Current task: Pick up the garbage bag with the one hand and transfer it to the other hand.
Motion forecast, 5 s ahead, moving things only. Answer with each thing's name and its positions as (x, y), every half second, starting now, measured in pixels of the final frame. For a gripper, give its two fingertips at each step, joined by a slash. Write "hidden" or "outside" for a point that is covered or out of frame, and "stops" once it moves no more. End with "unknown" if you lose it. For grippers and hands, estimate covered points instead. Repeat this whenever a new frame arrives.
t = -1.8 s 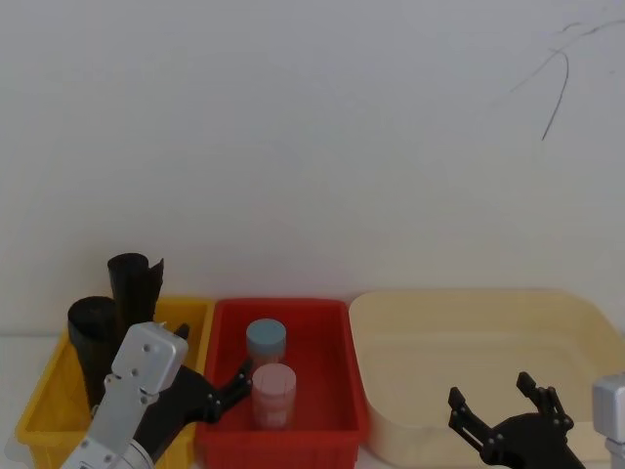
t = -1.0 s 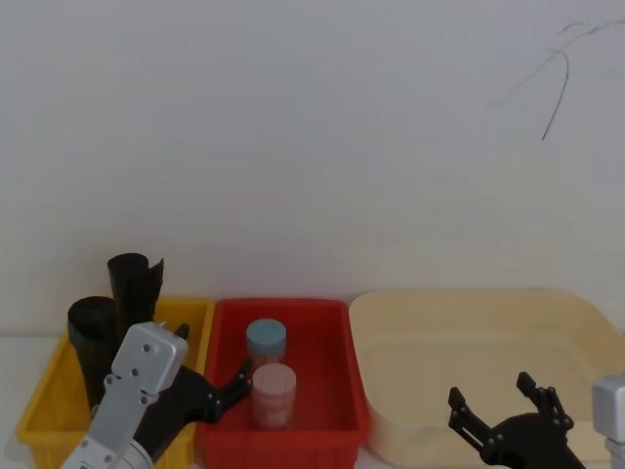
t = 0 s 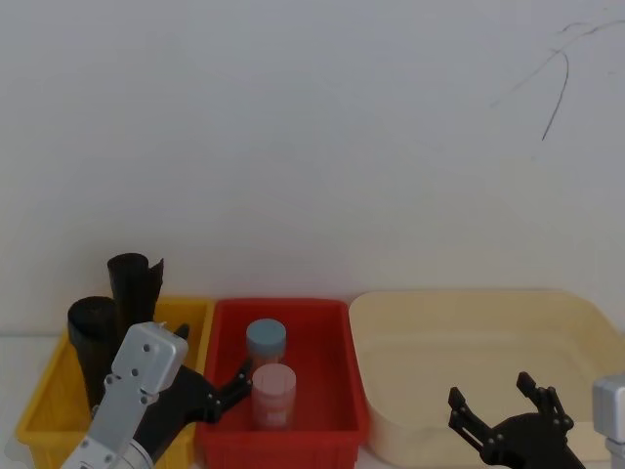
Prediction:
black garbage bag roll: (103, 362) (103, 362) (103, 362) (103, 362) (103, 362) (103, 362) (103, 362) (103, 362) (97, 358) (92, 355) (108, 330)
robot's left gripper: (195, 329)/(255, 364) (195, 329)/(255, 364) (187, 333)/(247, 368) (144, 346)/(207, 379) (83, 354)/(149, 382) (56, 361)/(123, 387) (69, 343)/(133, 370) (71, 325)/(134, 353) (74, 319)/(127, 342) (82, 320)/(118, 336) (90, 309)/(122, 324)

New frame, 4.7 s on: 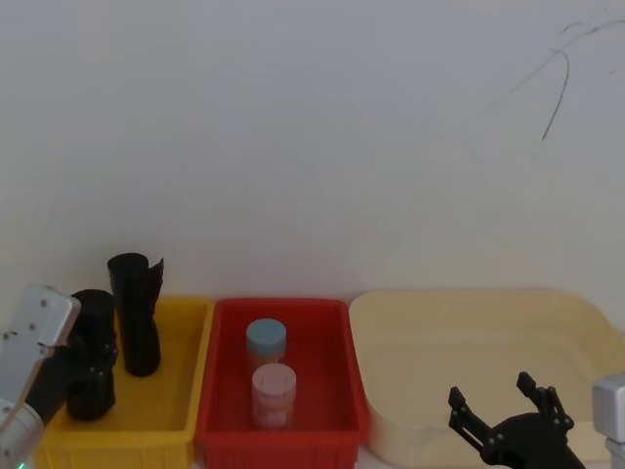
black garbage bag roll: (92, 355) (119, 314) (147, 274) (193, 262) (244, 272) (284, 285) (314, 299) (334, 308) (345, 311) stops
robot's left gripper: (83, 320)/(118, 335) (95, 289)/(128, 306) (128, 230)/(160, 249) (186, 221)/(215, 242) (241, 233)/(266, 255) (282, 245)/(305, 269) (314, 259)/(335, 284) (334, 267)/(354, 292) (344, 269)/(365, 293) stops
robot's right gripper: (453, 384)/(520, 367) (453, 384)/(520, 367) (452, 384)/(518, 367) (425, 394)/(486, 370) (391, 393)/(446, 357) (373, 375)/(425, 338) (358, 363)/(409, 328) (342, 358)/(393, 323) (327, 353)/(377, 319) (318, 349)/(363, 319) (324, 341)/(349, 325)

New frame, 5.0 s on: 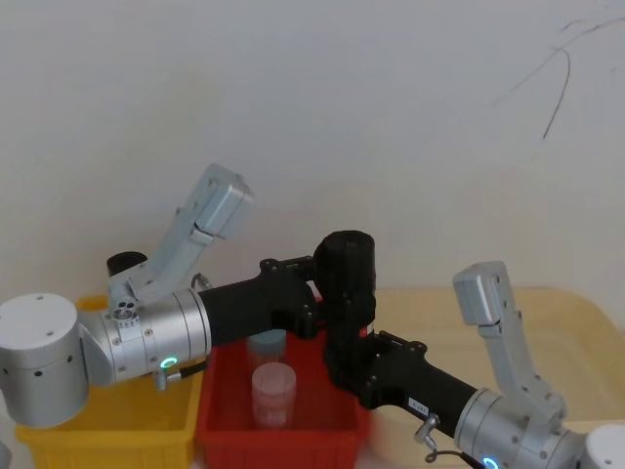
black garbage bag roll: (347, 310) (374, 302) (401, 295) (434, 323) (446, 367) (459, 374) stops
robot's left gripper: (347, 268)/(368, 292) (340, 260)/(375, 301) (313, 254)/(354, 299) (255, 244)/(300, 282) (222, 236)/(269, 272) (211, 234)/(260, 268) stops
robot's right gripper: (324, 341)/(349, 325) (328, 338)/(352, 323) (365, 322)/(389, 311) (423, 322)/(450, 315) (437, 325)/(488, 316) (442, 326)/(495, 317) (403, 332)/(455, 316) (366, 325)/(417, 305) (327, 346)/(375, 318) (295, 361)/(343, 331) (273, 370)/(319, 339)

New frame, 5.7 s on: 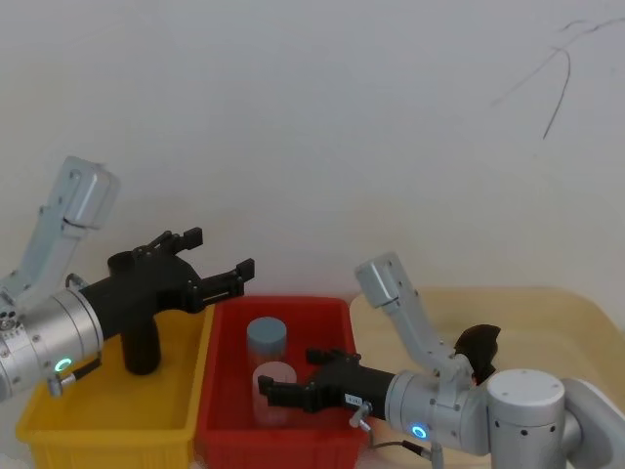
robot's right gripper: (257, 375)/(303, 345) (246, 382)/(291, 352) (245, 376)/(281, 352) (253, 365)/(282, 347) (264, 348)/(293, 331) (265, 347)/(298, 328) (248, 368)/(294, 340) (236, 384)/(281, 353) (240, 370)/(285, 339) (240, 369)/(286, 338) (241, 380)/(285, 347)

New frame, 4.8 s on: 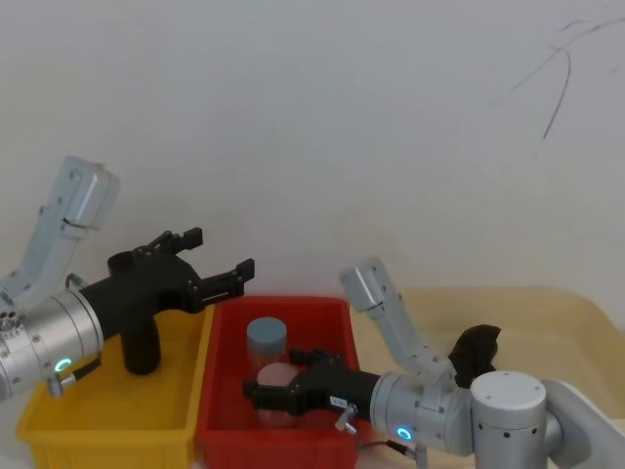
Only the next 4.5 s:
small jar with pink lid: (278, 395) (276, 396) (274, 392) (297, 368) (319, 344) (348, 341) (385, 370) (391, 377) stops
robot's right gripper: (241, 373)/(286, 341) (240, 388)/(283, 354) (247, 378)/(277, 354) (250, 366)/(280, 344) (261, 347)/(291, 327) (317, 294)/(348, 278) (386, 268)/(418, 258) (415, 274)/(463, 262) (418, 286)/(469, 272) (403, 319)/(457, 298)

